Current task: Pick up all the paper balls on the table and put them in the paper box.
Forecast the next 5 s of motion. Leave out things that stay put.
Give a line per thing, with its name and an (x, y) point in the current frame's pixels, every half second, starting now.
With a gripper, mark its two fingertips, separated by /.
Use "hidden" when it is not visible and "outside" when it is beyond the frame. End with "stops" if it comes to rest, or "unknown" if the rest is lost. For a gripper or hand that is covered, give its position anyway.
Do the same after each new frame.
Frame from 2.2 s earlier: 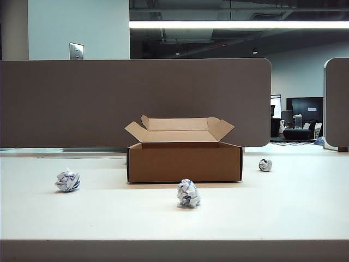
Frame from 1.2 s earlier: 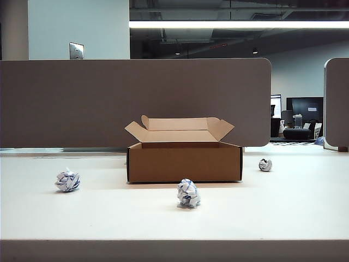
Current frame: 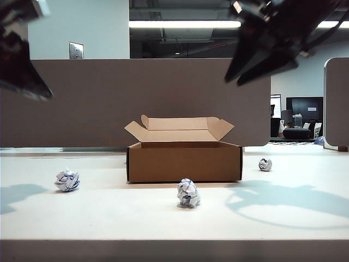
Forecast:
crumpled paper ball with blue markings: (68, 181) (68, 181) (68, 181) (68, 181) (68, 181) (68, 181) (65, 181) (57, 179) (54, 177) (56, 178) (68, 141)
crumpled paper ball with blue markings: (188, 194) (188, 194) (188, 194) (188, 194) (188, 194) (185, 195) (181, 196) (181, 196) (182, 196) (182, 194) (174, 153)
robot's left gripper: (41, 98)/(50, 99) (58, 157)/(65, 159) (60, 154)/(67, 157) (70, 159)/(80, 159) (73, 163)/(83, 162) (78, 169)/(85, 170) (75, 172)/(83, 174) (63, 174)/(72, 180) (59, 172)/(68, 179) (65, 184)/(67, 185) (67, 155)/(68, 156)
robot's right gripper: (227, 80)/(238, 84) (186, 99)/(216, 107) (164, 142)/(196, 142) (168, 159)/(203, 162) (153, 169)/(192, 171) (161, 199)/(196, 197) (169, 197)/(187, 196) (169, 197)/(187, 196) (170, 198)/(188, 197) (171, 200)/(189, 199) (164, 150)/(178, 150)

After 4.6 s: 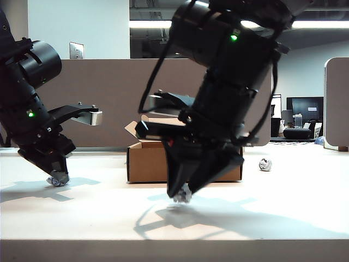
crumpled paper ball with blue markings: (57, 178) (72, 126) (105, 81) (136, 89) (137, 86) (141, 88) (147, 92) hidden hidden hidden hidden
crumpled paper ball with blue markings: (182, 192) (170, 137) (184, 99) (188, 105) hidden hidden hidden hidden hidden hidden hidden
robot's left gripper: (65, 184)/(66, 184) (77, 128)/(78, 128) (113, 81)/(114, 80) (138, 86)/(147, 81) (143, 78)/(155, 69) (140, 88)/(159, 78) (150, 87)/(163, 79) (155, 88)/(168, 86) (147, 81)/(161, 75) (141, 71)/(155, 63) (140, 74)/(154, 65)
robot's right gripper: (170, 195)/(188, 193) (163, 137)/(174, 137) (175, 100)/(185, 101) (178, 99)/(195, 102) (177, 95)/(193, 97) (178, 96)/(196, 99) (184, 98)/(201, 100) (186, 100)/(204, 101) (239, 101)/(256, 97) (271, 122)/(292, 121) (261, 137)/(281, 135)

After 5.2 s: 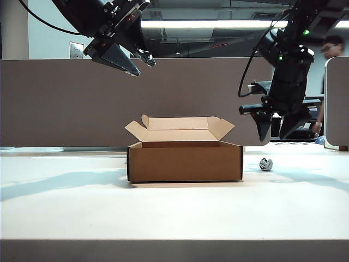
crumpled paper ball with dark markings: (266, 165) (266, 165) (266, 165) (266, 166) (260, 135) hidden hidden hidden hidden hidden hidden
robot's left gripper: (140, 74)/(154, 66) (140, 75)/(154, 66) (126, 80)/(142, 75) (120, 81)/(137, 79) (120, 81)/(136, 79) (119, 81)/(136, 79) (123, 75)/(126, 75) outside outside outside/(1, 38) (28, 100)/(29, 100)
robot's right gripper: (261, 141)/(281, 139) (259, 155)/(276, 154) (259, 161)/(273, 160) (261, 169)/(272, 169) (258, 144)/(266, 144) (186, 108)/(198, 112) (201, 67)/(206, 69) outside outside outside outside

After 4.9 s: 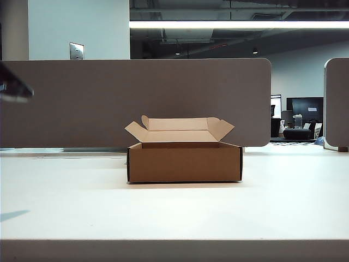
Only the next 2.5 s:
robot's left gripper: (27, 91)/(28, 90) (21, 81)/(22, 81) outside outside outside outside

